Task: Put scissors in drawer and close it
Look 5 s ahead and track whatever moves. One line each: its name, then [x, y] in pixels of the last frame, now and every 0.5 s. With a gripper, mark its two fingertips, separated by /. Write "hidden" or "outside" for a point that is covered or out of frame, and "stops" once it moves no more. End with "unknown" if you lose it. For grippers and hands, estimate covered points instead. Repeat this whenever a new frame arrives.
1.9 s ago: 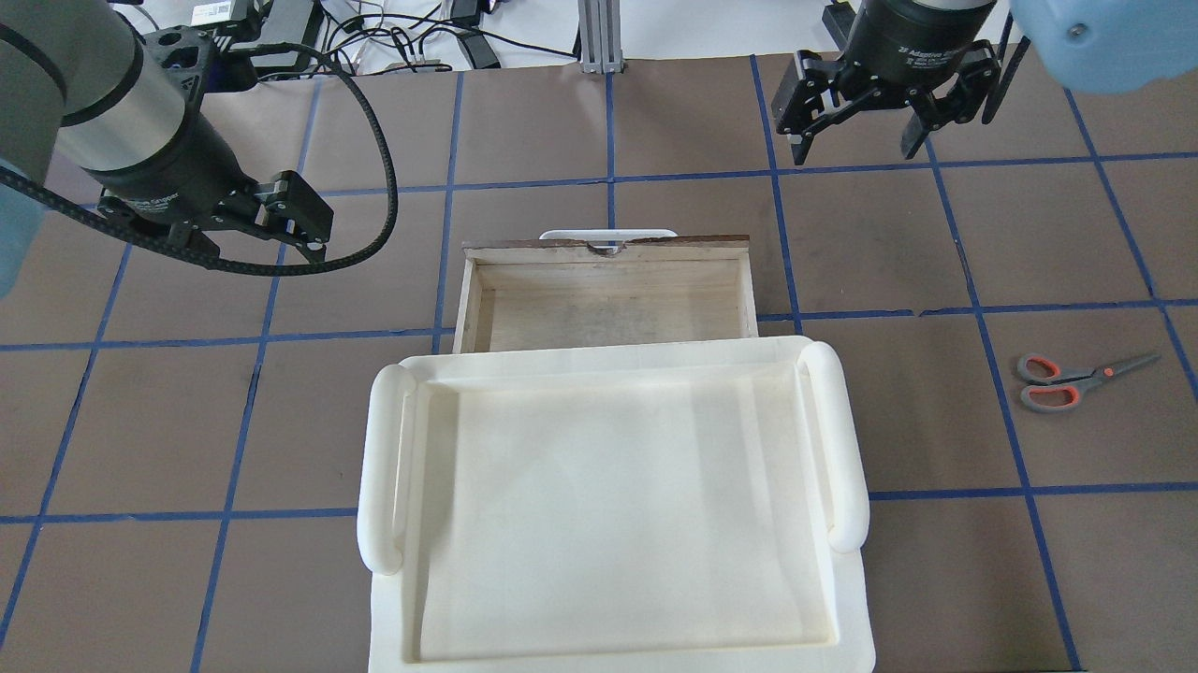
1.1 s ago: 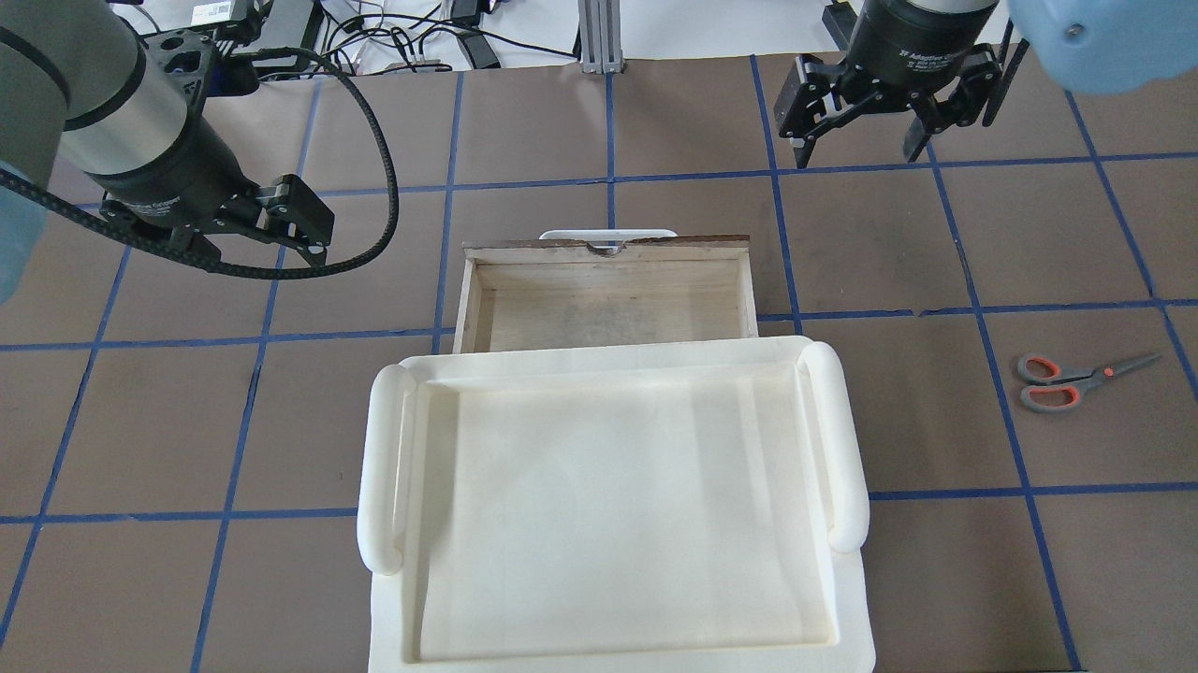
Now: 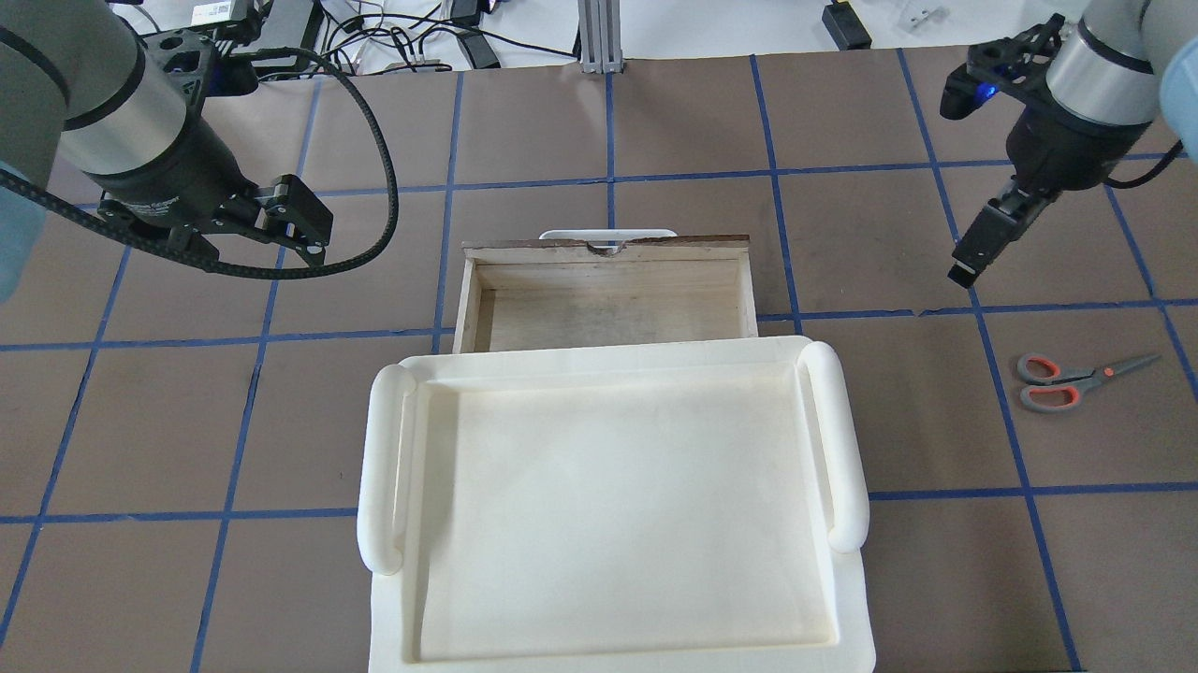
robot's right gripper: [971, 280]/[1022, 231] [1104, 345]/[1109, 282] [1180, 388]/[1146, 319] [1152, 392]/[1115, 327] [1136, 403]/[1097, 341] [1125, 415]/[1089, 354] [1117, 407]/[1093, 363] [1109, 393]/[1100, 377] [1109, 392]/[1102, 379] [1122, 415]/[1093, 359] [1122, 414]/[1094, 361]

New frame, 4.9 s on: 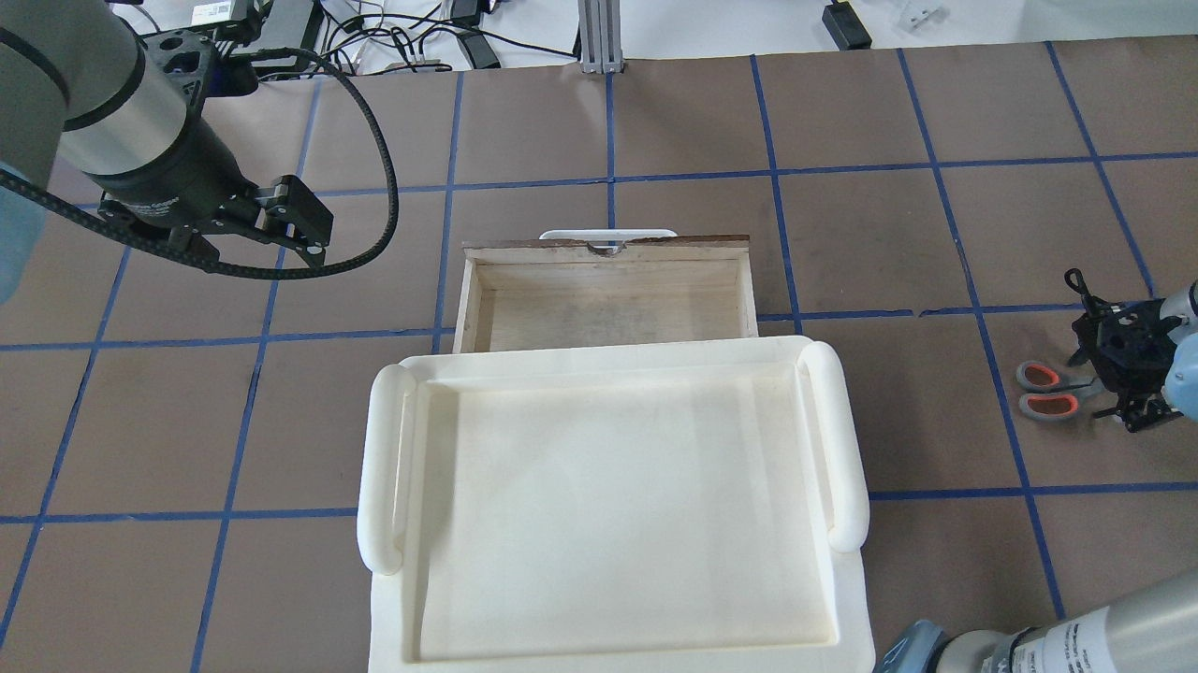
orange and grey scissors: [1082, 389] [1084, 389] [1093, 380] [1100, 312] [1106, 231] [1020, 180] [856, 186] [704, 236] [618, 284] [592, 307] [588, 312]
robot's right gripper: [1124, 416]/[1093, 358] [1112, 400]/[1099, 375] [1119, 393]/[1106, 368] [1153, 350]/[1141, 323] [1164, 249]/[1150, 221] [1052, 191]/[1041, 161] [872, 205]/[867, 174] [713, 264]/[712, 234] [627, 316]/[627, 288] [617, 332]/[616, 306] [613, 336]/[612, 309]

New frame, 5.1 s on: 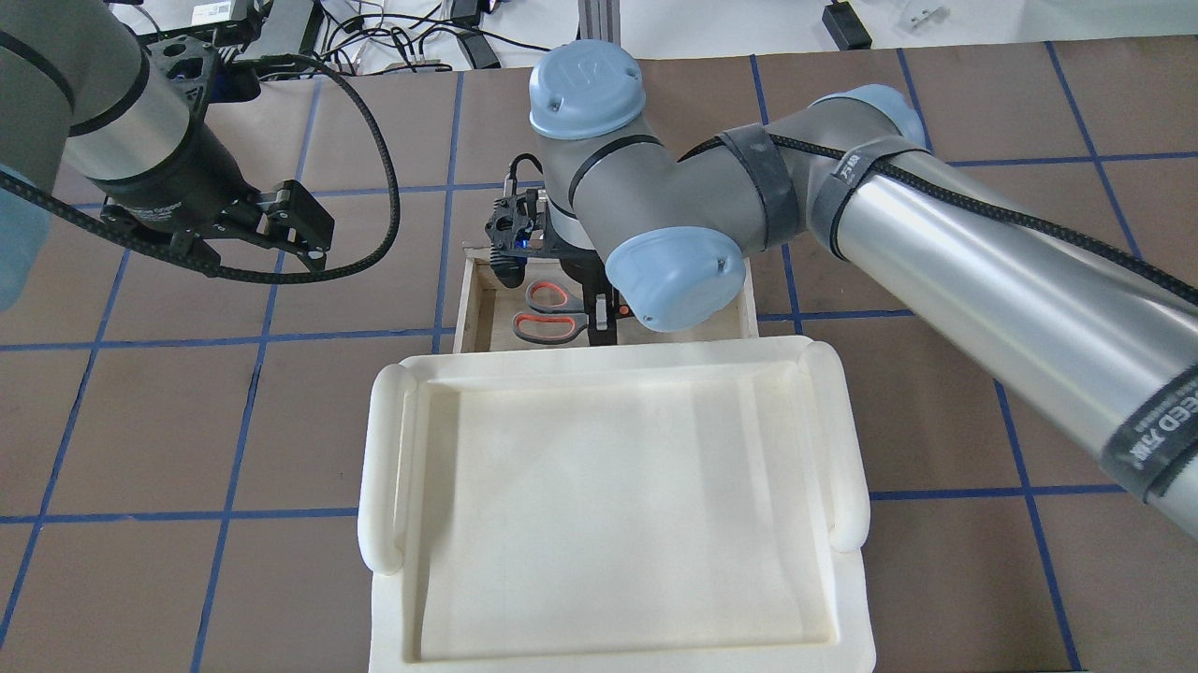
robot's left gripper: [228, 268]/[325, 267] [236, 271]/[331, 269] [239, 275]/[334, 272] [235, 275]/[331, 272] [233, 278]/[330, 275] [227, 275]/[324, 273] [226, 255]/[322, 251] [305, 223]/[392, 217] [406, 212]/[483, 209] [476, 220]/[546, 216] [520, 234]/[586, 230]
robot's right gripper: [612, 336]/[612, 309] [613, 339]/[613, 312] [609, 345]/[609, 306] [606, 355]/[606, 287] [605, 325]/[607, 255] [676, 234]/[689, 159] [820, 185]/[860, 109] [872, 172]/[950, 117] [865, 168]/[963, 136] [866, 163]/[967, 136] [870, 157]/[972, 129]

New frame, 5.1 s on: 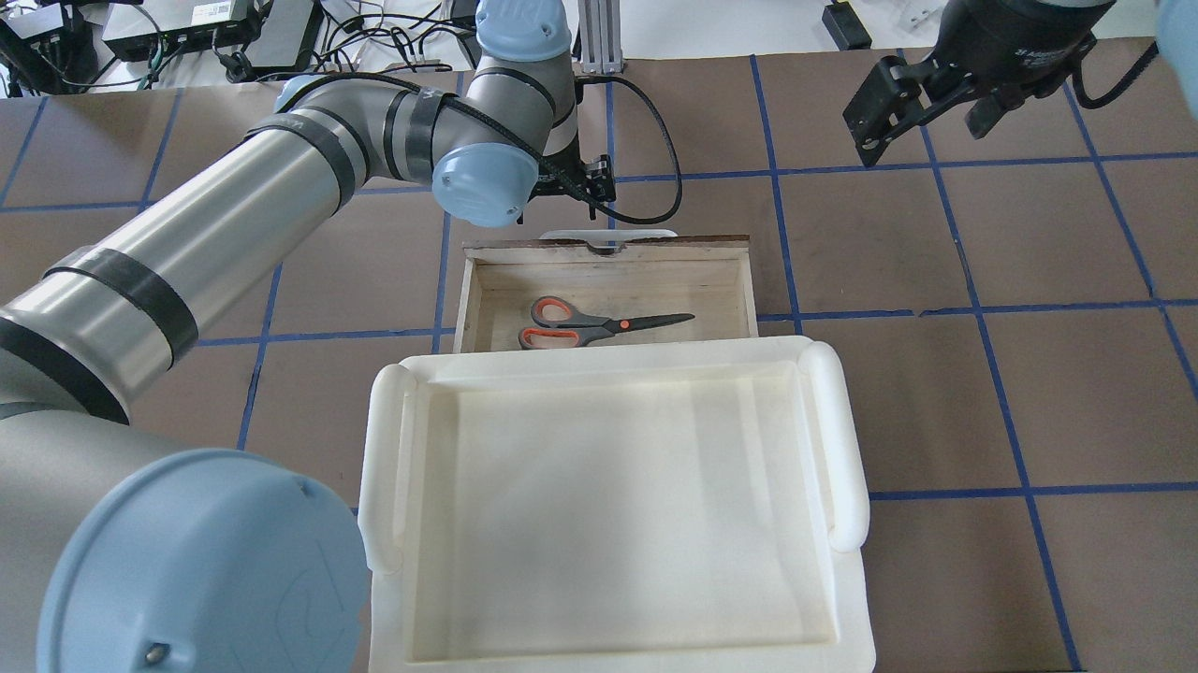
orange and grey scissors: [597, 325] [597, 325] [597, 325] [595, 331] [593, 342] [591, 356] hidden hidden hidden hidden hidden
wooden drawer with white handle: [606, 308] [606, 308] [606, 308] [606, 314] [605, 323] [604, 336] [603, 351] [604, 363] [604, 374] [603, 385] [604, 395]
robot's left gripper: [523, 236]/[589, 233] [528, 263]/[593, 260] [527, 266]/[593, 263] [526, 270]/[593, 266] [521, 278]/[590, 275] [516, 286]/[588, 283] [517, 298]/[589, 294] [521, 312]/[594, 307] [518, 325]/[592, 321] [520, 344]/[594, 339] [523, 356]/[598, 349]
robot's right gripper: [870, 156]/[973, 129] [870, 152]/[975, 128] [870, 148]/[975, 127] [870, 146]/[975, 124] [869, 146]/[975, 124] [869, 146]/[979, 134] [872, 162]/[986, 162] stops

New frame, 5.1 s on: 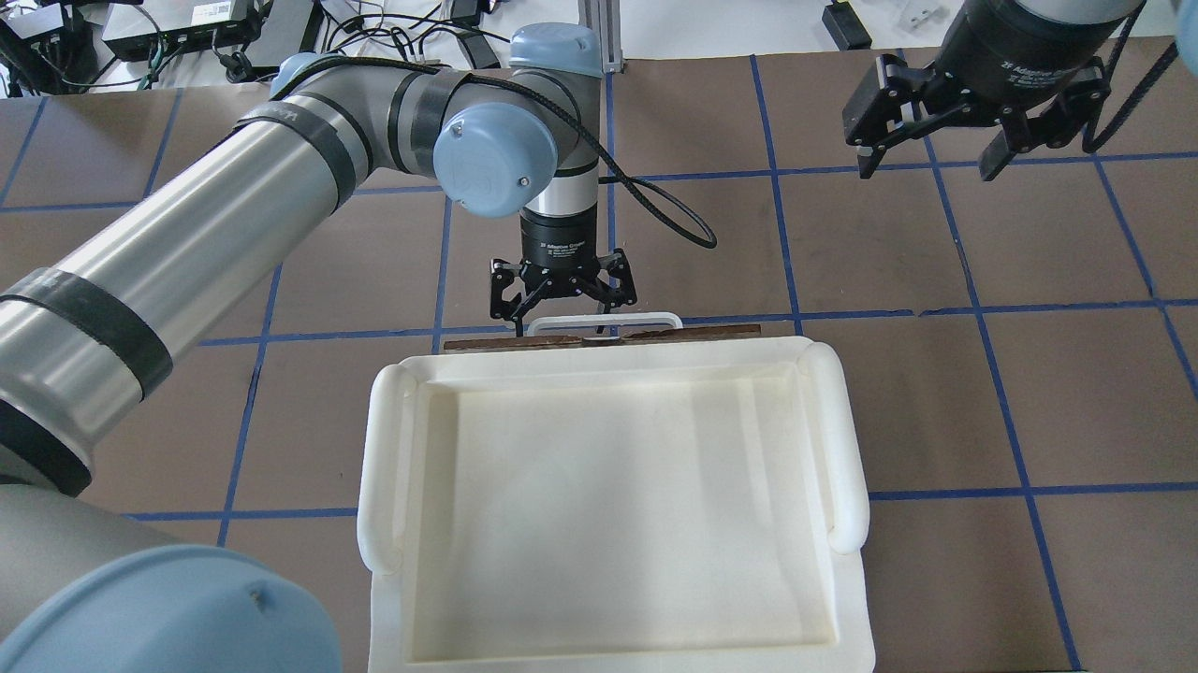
wooden drawer with white handle: [605, 396] [605, 396] [605, 397] [605, 410] [605, 421] hidden hidden hidden hidden hidden hidden
robot's left gripper: [523, 355]/[598, 349] [523, 348]/[597, 340] [528, 356]/[602, 348] [524, 365]/[600, 357] [524, 380]/[599, 372] [521, 388]/[597, 380] [525, 394]/[602, 387] [520, 358]/[597, 350] [463, 236]/[543, 230] [363, 165]/[449, 160] [272, 151]/[366, 148]

